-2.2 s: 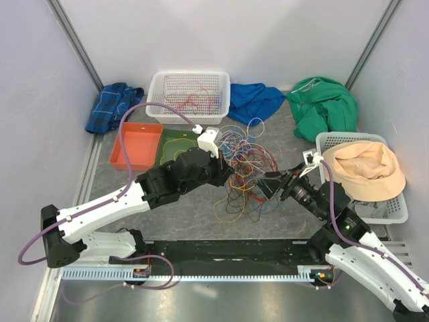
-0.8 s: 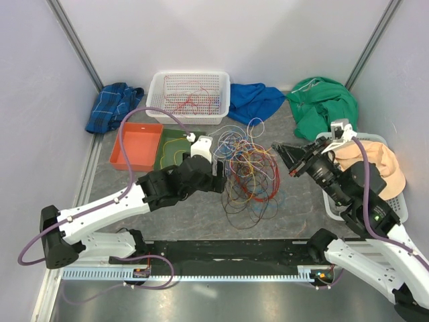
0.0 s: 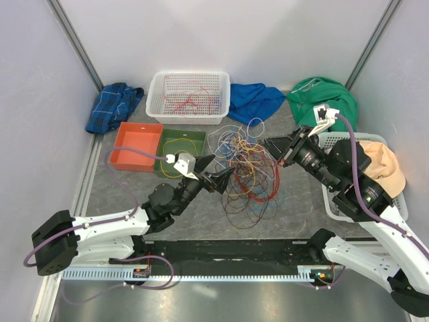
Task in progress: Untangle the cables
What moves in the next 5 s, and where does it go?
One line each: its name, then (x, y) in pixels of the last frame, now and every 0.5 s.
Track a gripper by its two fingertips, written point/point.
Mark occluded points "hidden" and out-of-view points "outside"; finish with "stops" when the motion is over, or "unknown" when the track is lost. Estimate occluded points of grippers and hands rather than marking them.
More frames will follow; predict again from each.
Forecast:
yellow cable: (244, 163) (244, 164) (247, 174) (239, 174) (219, 169) (199, 163) (182, 157) (181, 154) (182, 154) (181, 158) (180, 160)
robot's left gripper: (215, 155)/(233, 166) (228, 142)/(244, 152) (232, 135)/(245, 142) (232, 133)/(232, 133) (179, 91)/(179, 91) (171, 115)/(171, 115) (162, 116)/(162, 116) (153, 103)/(153, 103) (154, 135)/(154, 135) (161, 149)/(166, 148) (158, 148)/(180, 144)
robot's right gripper: (261, 139)/(261, 139) (264, 140)/(264, 140) (270, 145)/(270, 145) (270, 152)/(281, 148) (272, 153)/(289, 153) (272, 157)/(290, 158) (268, 161)/(287, 162) (269, 163)/(288, 163) (270, 165)/(289, 166) (268, 166)/(287, 167) (265, 168)/(284, 168)

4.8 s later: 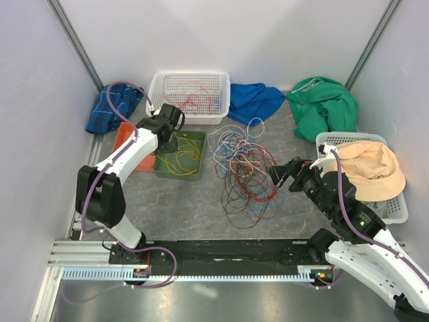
blue cable: (248, 173) (248, 173) (248, 173) (248, 173) (248, 173) (244, 173) (241, 173) (241, 172) (241, 172) (238, 175) (237, 176)
dark brown cable: (247, 195) (247, 195) (247, 195) (247, 195) (247, 195) (241, 195) (235, 195) (233, 195) (233, 195) (235, 189) (237, 187)
robot's left gripper: (158, 153)/(170, 151) (203, 150)/(226, 153) (228, 188)/(248, 192) (221, 198)/(239, 200) (216, 201)/(234, 203) (213, 197)/(231, 198) (218, 174)/(236, 177) (250, 172)/(262, 180) (263, 173)/(268, 176) (255, 159)/(255, 159) (257, 123)/(257, 123)
robot's right gripper: (267, 166)/(286, 167) (257, 175)/(277, 176) (263, 180)/(284, 183) (270, 176)/(288, 182) (276, 172)/(279, 173) (267, 170)/(267, 170) (262, 157)/(262, 157) (257, 154)/(257, 154) (257, 157)/(257, 157) (270, 152)/(286, 154) (265, 165)/(279, 163)

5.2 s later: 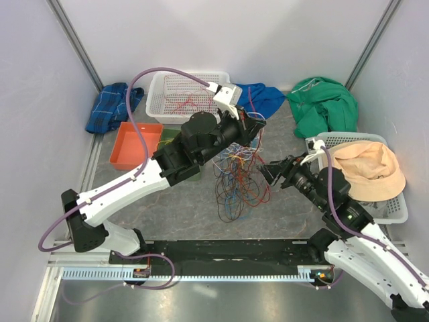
thick red cable: (251, 167) (251, 166) (249, 165) (250, 164) (251, 162) (263, 149) (279, 134) (265, 151) (265, 151) (271, 151) (293, 144)
blue cable: (237, 176) (237, 176) (237, 176) (237, 175) (237, 174) (244, 173) (254, 169) (253, 169) (253, 169) (253, 169) (250, 167)
dark brown cable: (237, 187) (236, 185) (235, 185) (236, 185) (237, 184) (245, 178) (258, 173) (260, 178) stops
robot's left gripper: (265, 121)/(265, 121) (266, 117)/(266, 117) (257, 118)/(257, 118) (259, 111)/(259, 111) (263, 111)/(263, 111) (246, 122)/(250, 123) (217, 138)/(239, 140) (228, 134)/(243, 144) (245, 156)/(257, 164) (257, 174)/(257, 174) (229, 175)/(229, 175)
robot's right gripper: (258, 165)/(270, 162) (245, 168)/(252, 167) (248, 160)/(251, 159) (248, 171)/(257, 169) (242, 165)/(248, 164) (262, 137)/(262, 137) (288, 101)/(288, 101) (265, 121)/(265, 121) (267, 122)/(267, 122) (271, 120)/(271, 120) (328, 101)/(328, 101)

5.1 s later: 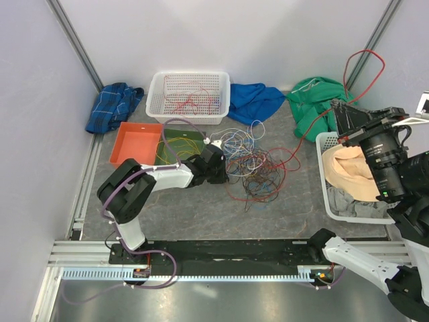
thick red cable: (298, 142) (297, 144) (288, 144) (284, 146) (273, 148) (255, 145) (253, 138) (254, 136) (259, 117) (265, 94) (271, 104)
robot's left gripper: (228, 179)/(228, 179) (218, 166)/(237, 165) (234, 169)/(248, 188) (249, 160)/(263, 180) (249, 153)/(249, 153) (235, 74)/(235, 74) (254, 43)/(254, 43) (259, 43)/(259, 43) (254, 53)/(254, 53) (209, 69)/(209, 69) (219, 105)/(219, 105)
robot's right gripper: (335, 99)/(335, 99) (335, 99)/(335, 99) (314, 101)/(314, 101) (302, 106)/(302, 106) (302, 118)/(302, 118) (287, 145)/(298, 146) (275, 159)/(292, 158) (250, 151)/(266, 149) (255, 127)/(255, 127) (303, 57)/(303, 57) (309, 42)/(309, 42)

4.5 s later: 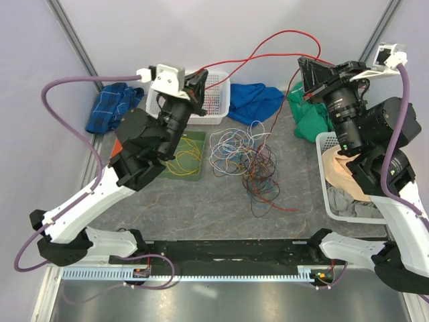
thick red cable: (265, 93) (271, 105) (269, 105) (269, 106) (272, 116) (270, 126) (256, 127) (248, 130) (243, 133) (227, 123) (206, 90)
robot's left gripper: (207, 70)/(207, 70) (222, 109)/(222, 109) (239, 127)/(252, 143) (248, 129)/(264, 144) (256, 118)/(256, 118) (210, 58)/(210, 58) (244, 36)/(244, 36) (267, 56)/(267, 56) (264, 64)/(264, 64) (245, 62)/(245, 62) (193, 37)/(193, 37)
robot's right gripper: (304, 57)/(304, 57) (307, 43)/(307, 43) (287, 52)/(287, 52) (286, 59)/(286, 59) (288, 74)/(288, 74) (307, 109)/(307, 109) (272, 121)/(272, 121) (254, 120)/(254, 120) (244, 125)/(244, 125) (232, 118)/(232, 118) (220, 75)/(220, 75)

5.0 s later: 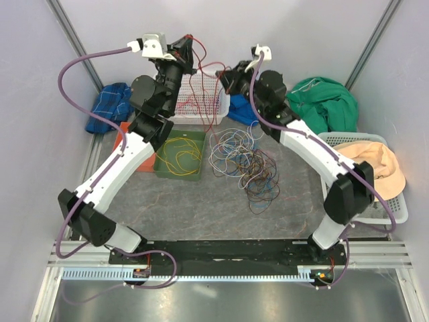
thick red cable: (206, 87) (199, 54) (196, 66) (193, 78) (190, 83) (186, 77) (186, 71) (189, 84) (191, 97) (194, 103) (194, 103)
robot's left gripper: (191, 35)/(191, 35) outside (167, 40)/(167, 40) (168, 44)/(168, 44) (162, 33)/(162, 33) (159, 22)/(159, 22) outside (169, 37)/(169, 37) (163, 54)/(181, 48) (149, 53)/(168, 43) (157, 94)/(174, 78)
robot's right gripper: (219, 72)/(219, 72) (212, 33)/(212, 33) (212, 70)/(212, 70) (208, 86)/(223, 88) (225, 88)/(244, 90) (196, 115)/(206, 111) (194, 115)/(202, 111) (208, 101)/(216, 99) (200, 111)/(209, 108) (197, 118)/(207, 115) (195, 129)/(205, 124)

